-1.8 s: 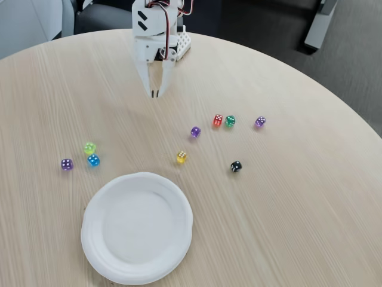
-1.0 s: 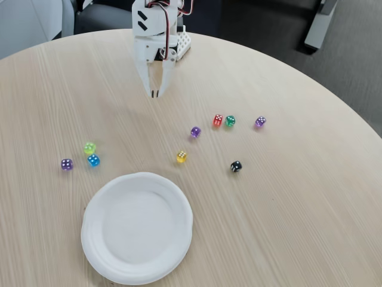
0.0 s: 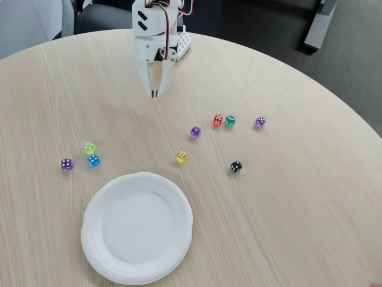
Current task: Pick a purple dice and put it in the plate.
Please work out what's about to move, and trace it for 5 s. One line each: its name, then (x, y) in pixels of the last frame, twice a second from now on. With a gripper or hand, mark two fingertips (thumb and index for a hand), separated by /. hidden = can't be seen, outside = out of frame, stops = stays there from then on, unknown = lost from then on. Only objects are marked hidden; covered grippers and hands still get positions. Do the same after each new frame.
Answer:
gripper: (153, 97)/(154, 98) (153, 97)/(153, 97) (149, 101)/(149, 101) (147, 139)/(147, 139) (149, 137)/(149, 137) (152, 116)/(154, 118) (142, 122)/(145, 131) (119, 119)/(116, 134) (131, 123)/(132, 138) (160, 128)/(169, 144) (180, 127)/(193, 141)

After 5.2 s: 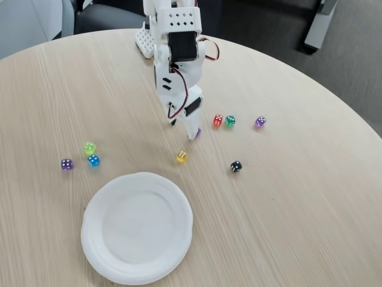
translucent purple die: (196, 132) (196, 132) (196, 132) (196, 132) (196, 132) (196, 132) (196, 132) (190, 131) (187, 129) (168, 135) (121, 151)
gripper: (181, 127)/(196, 140) (186, 142)/(202, 154) (186, 143)/(200, 155) (182, 131)/(197, 146) (182, 131)/(197, 145) (181, 131)/(198, 143) (180, 131)/(200, 139) (181, 132)/(192, 136) (181, 132)/(185, 133) (171, 144)/(175, 146) (119, 159)/(123, 161)

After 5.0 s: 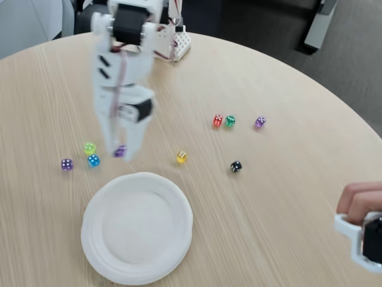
translucent purple die: (121, 151) (96, 159) (135, 163) (140, 166) (144, 169) (144, 172) (141, 182) (143, 184) (144, 200) stops
operator's hand: (373, 227)/(352, 224) (349, 251)/(321, 251) (331, 286)/(303, 286) (329, 284)/(301, 286) (326, 282)/(298, 285) (320, 278)/(293, 283) (307, 276)/(279, 283) (301, 281)/(270, 286) outside outside outside
gripper: (119, 159)/(123, 161) (92, 167)/(96, 169) (132, 172)/(136, 174) (139, 177)/(144, 178) (139, 179)/(144, 179) (139, 180)/(144, 181) (136, 190)/(141, 191) (137, 193)/(145, 194) (139, 186)/(139, 186) (183, 128)/(183, 128) (176, 111)/(176, 111)

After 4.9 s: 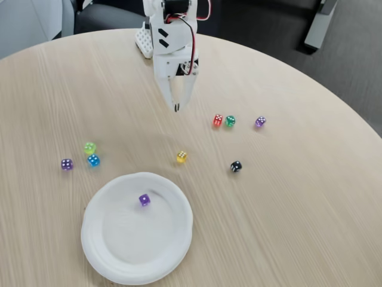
gripper: (177, 112)/(177, 112) (174, 110)/(174, 110) (174, 104)/(174, 104) (173, 97)/(173, 97) stops

